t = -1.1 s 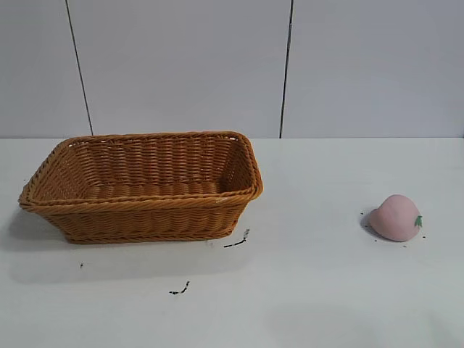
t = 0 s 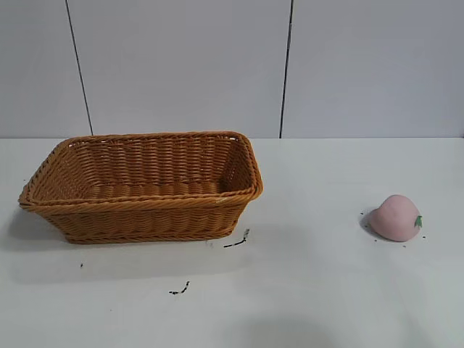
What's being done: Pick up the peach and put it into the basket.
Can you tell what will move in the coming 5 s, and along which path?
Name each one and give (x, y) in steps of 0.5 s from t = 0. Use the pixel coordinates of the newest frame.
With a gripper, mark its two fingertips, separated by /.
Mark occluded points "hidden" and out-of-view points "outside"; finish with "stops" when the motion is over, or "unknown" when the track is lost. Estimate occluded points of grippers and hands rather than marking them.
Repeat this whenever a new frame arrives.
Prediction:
pink peach: (396, 217) (396, 217) (396, 217) (396, 217) (397, 210) (385, 163) (299, 102) (214, 41) (169, 110) (164, 169) (155, 187)
black robot gripper: outside outside (383, 162)/(455, 159) (367, 208)/(434, 206) (373, 221)/(424, 218) (379, 171)/(391, 166) (293, 110)/(306, 105) (206, 49)/(220, 45) (163, 121)/(176, 114) (153, 164)/(185, 154) (167, 120)/(229, 110)

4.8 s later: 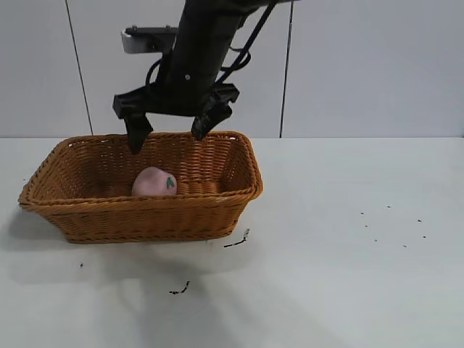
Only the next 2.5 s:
black robot gripper: (135, 154)/(198, 140) (216, 70)/(275, 65) (361, 70)/(423, 71) outside outside outside

